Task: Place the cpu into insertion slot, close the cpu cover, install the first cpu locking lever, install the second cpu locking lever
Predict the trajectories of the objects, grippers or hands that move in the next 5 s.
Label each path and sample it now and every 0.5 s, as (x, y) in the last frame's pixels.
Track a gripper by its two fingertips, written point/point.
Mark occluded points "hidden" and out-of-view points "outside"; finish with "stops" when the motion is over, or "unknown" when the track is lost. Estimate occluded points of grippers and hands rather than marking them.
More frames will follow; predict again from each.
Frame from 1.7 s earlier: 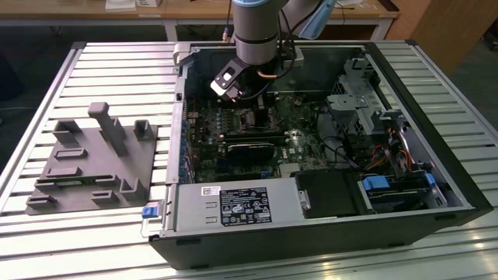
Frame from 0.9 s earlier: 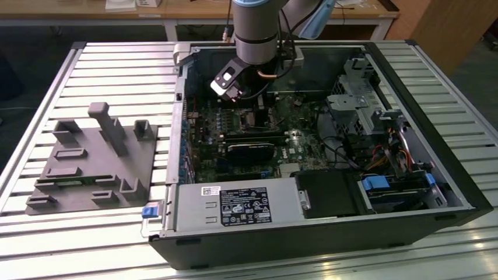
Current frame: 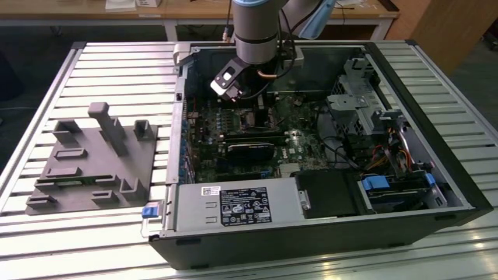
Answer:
gripper: (260, 131)/(257, 117) (260, 131)/(257, 117) (260, 131)/(257, 116) (260, 129)/(257, 113) (260, 127)/(258, 112) (260, 127)/(258, 112) (260, 125)/(258, 114) (259, 122)/(259, 118) (259, 120)/(259, 119) stops

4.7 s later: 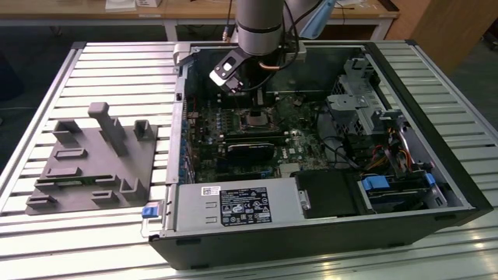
gripper: (256, 120)/(256, 120) (256, 120)/(256, 119) (256, 116)/(256, 116) (256, 113)/(256, 113) (257, 109)/(257, 109) (258, 108)/(258, 108) (261, 108)/(261, 108) (261, 106)/(261, 105) stops

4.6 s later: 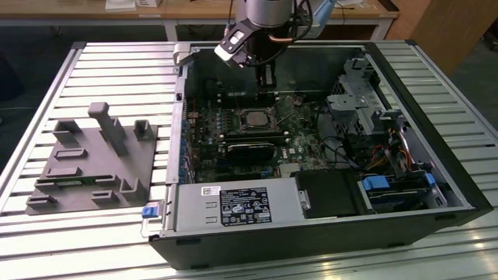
gripper: (262, 105)/(262, 105) (264, 105)/(264, 105) (266, 105)/(266, 105) (269, 105)/(269, 105) (273, 104)/(273, 104) (277, 104)/(277, 104) (284, 104)/(284, 104) (289, 104)/(289, 103) (294, 103)/(294, 103) (298, 103)/(298, 103) (299, 103)/(299, 103)

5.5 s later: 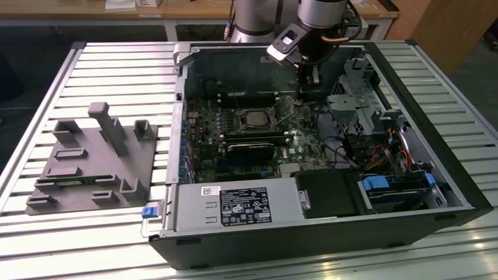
metal CPU socket cover: (283, 110) (283, 110) (283, 110) (283, 110) (283, 110) (282, 109) (282, 108) (279, 108) (275, 107) (270, 107) (261, 114)
gripper: (300, 103)/(300, 103) (301, 104)/(300, 104) (300, 106)/(300, 106) (300, 109)/(300, 108) (298, 110)/(298, 110) (296, 110)/(296, 110) (294, 111)/(294, 110) (291, 111)/(291, 111) (288, 111)/(288, 111) (283, 111)/(283, 111) (277, 112)/(277, 111)

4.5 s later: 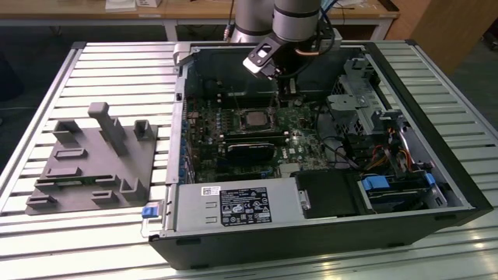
metal CPU socket cover: (270, 107) (261, 114) (257, 119) stops
gripper: (283, 111)/(283, 111) (277, 112)/(277, 111) (276, 112)/(276, 112) (272, 112)/(272, 112) (271, 112)/(271, 112) (269, 113)/(269, 113) (266, 114)/(266, 114) stops

